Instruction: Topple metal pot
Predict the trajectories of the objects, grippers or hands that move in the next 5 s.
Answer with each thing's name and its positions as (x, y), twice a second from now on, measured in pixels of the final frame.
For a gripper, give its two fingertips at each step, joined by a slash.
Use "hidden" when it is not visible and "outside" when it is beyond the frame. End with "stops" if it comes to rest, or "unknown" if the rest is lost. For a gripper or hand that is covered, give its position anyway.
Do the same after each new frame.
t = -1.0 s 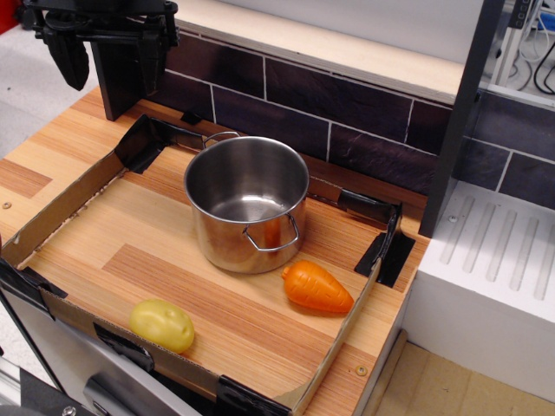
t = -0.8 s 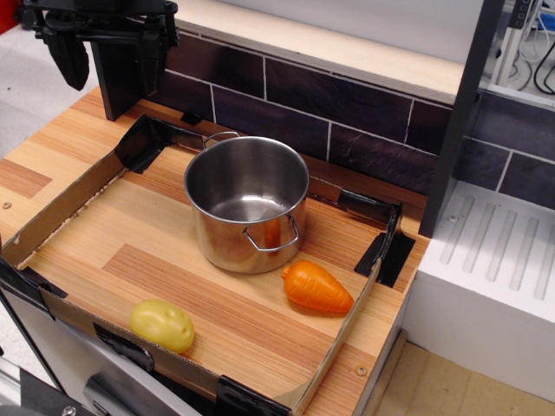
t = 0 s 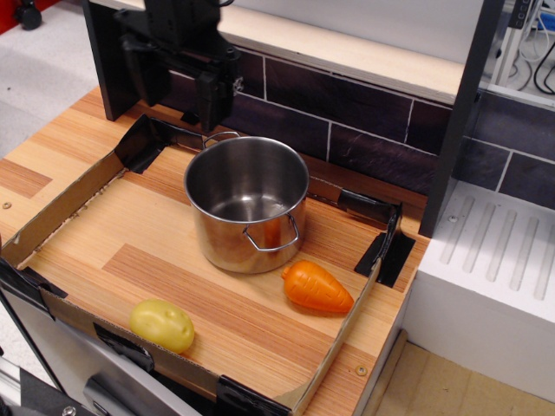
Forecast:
metal pot: (247, 205) (247, 205) (247, 205) (246, 206) (240, 211) (195, 166) (127, 140) (120, 148) (124, 160) (129, 160) (130, 159)
black robot gripper: (152, 106)/(210, 130) (167, 123)/(213, 155) (175, 141)/(216, 174) (190, 158)/(220, 183) (188, 166)/(199, 174) (155, 117)/(164, 123) (114, 88)/(123, 94) (115, 95)/(125, 104) (133, 104)/(152, 128) (116, 73)/(162, 117) (121, 57)/(163, 80)

